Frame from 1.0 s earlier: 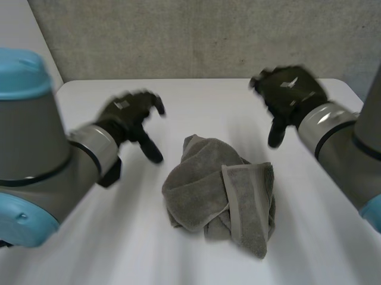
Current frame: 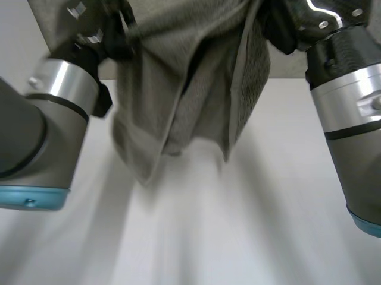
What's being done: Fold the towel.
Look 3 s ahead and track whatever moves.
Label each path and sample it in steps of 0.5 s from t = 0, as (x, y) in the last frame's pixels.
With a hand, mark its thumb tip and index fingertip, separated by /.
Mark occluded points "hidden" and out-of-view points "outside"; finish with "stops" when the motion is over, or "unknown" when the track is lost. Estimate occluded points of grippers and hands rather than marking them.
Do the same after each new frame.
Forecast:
gray towel: (190, 80) (173, 189) (180, 192) (178, 193) (177, 171) (179, 134) (181, 98)
left robot hand: (129, 55)/(133, 28) (141, 167)/(145, 151) (119, 197)/(125, 162) (109, 231)/(114, 192) (95, 206)/(103, 169) (77, 139)/(90, 107) (59, 72)/(78, 46)
right robot hand: (264, 21)/(259, 7) (230, 200)/(217, 186) (269, 211)/(235, 169) (271, 219)/(243, 176) (286, 181)/(266, 147) (316, 113)/(302, 89) (345, 45)/(337, 30)

